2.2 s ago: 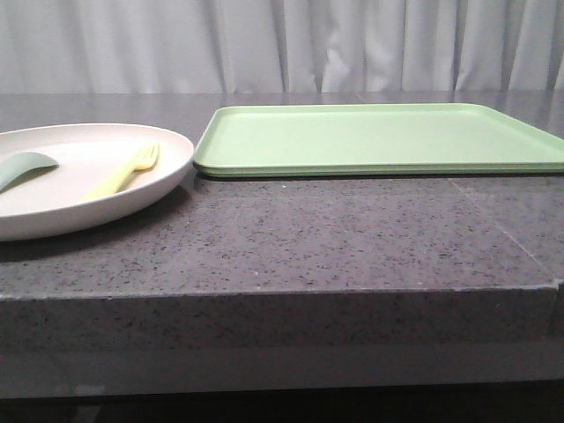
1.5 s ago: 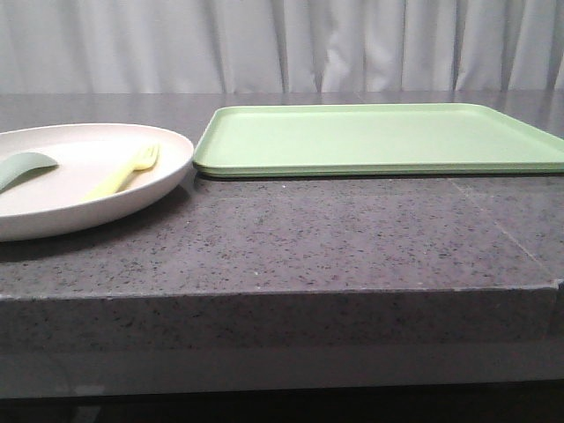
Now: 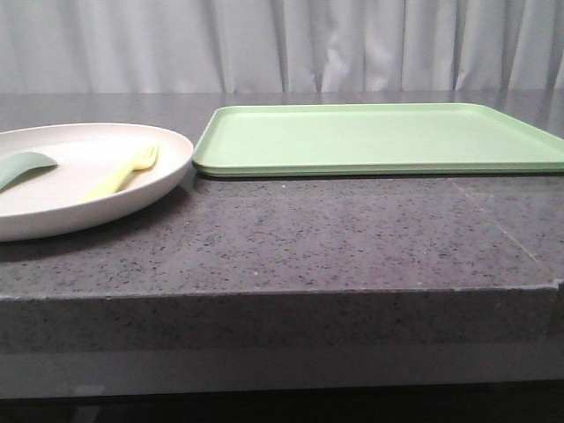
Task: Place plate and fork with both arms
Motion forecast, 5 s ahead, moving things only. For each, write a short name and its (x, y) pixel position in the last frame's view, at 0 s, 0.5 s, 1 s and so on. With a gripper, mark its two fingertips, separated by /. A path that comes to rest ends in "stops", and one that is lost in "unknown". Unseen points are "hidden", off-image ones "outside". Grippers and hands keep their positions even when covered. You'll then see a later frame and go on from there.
pale pink plate: (63, 180) (63, 180) (63, 180) (63, 180) (63, 180) (61, 180) (57, 180) (60, 151) (72, 114) (157, 110) (263, 113)
yellow fork: (122, 174) (122, 174) (122, 174) (122, 174) (122, 174) (118, 174) (113, 174) (118, 147) (130, 112) (212, 109) (313, 115)
grey-green spoon: (14, 174) (14, 174) (14, 174) (14, 174) (14, 174) (12, 173) (9, 173) (11, 144) (20, 110) (107, 106) (215, 111)
robot's left gripper: outside outside outside outside outside outside outside outside outside (40, 39)/(43, 37) (222, 66)/(224, 64)

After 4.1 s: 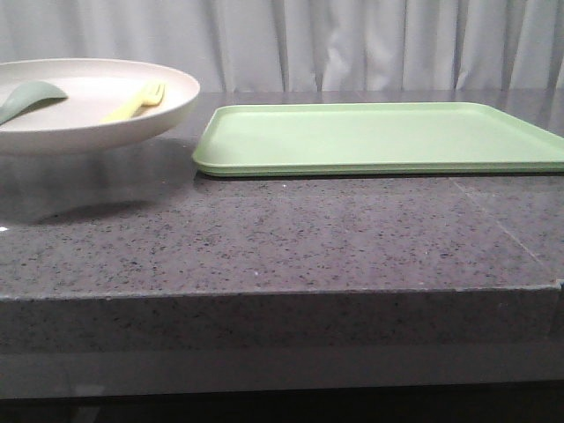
pale pink plate: (74, 107) (180, 110) (286, 114) (369, 118) (369, 123) (368, 127) stops
yellow fork: (133, 105) (234, 111) (335, 116) (414, 122) (411, 126) stops
grey-green spoon: (22, 102) (130, 107) (238, 112) (324, 116) (324, 121) (324, 125) stops
robot's left gripper: outside (87, 38)/(89, 37) (245, 77)/(247, 76) (267, 117)/(269, 116) (267, 116)/(269, 115) (258, 120)/(278, 108) (196, 21)/(200, 19) outside outside outside outside
robot's right gripper: outside outside outside outside outside outside outside outside outside outside (489, 21)/(556, 32)

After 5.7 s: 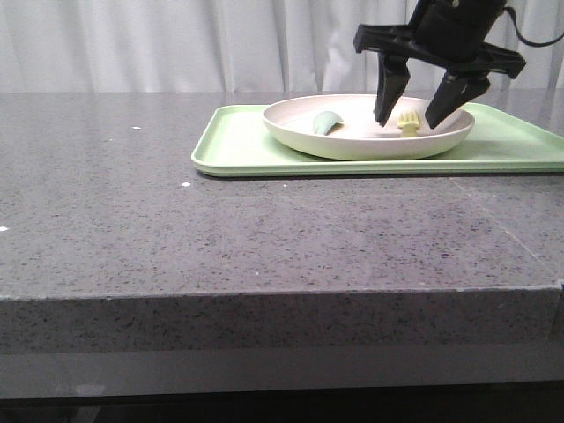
yellow fork: (409, 128) (407, 121) (421, 110) (502, 80) (514, 118) (508, 132) (504, 135) stops
robot's right gripper: (390, 109)/(431, 116) (397, 124)/(420, 127) (404, 100)/(412, 102) (505, 67)/(514, 67) (510, 123)/(519, 124) (501, 115)/(533, 116) outside outside outside outside outside

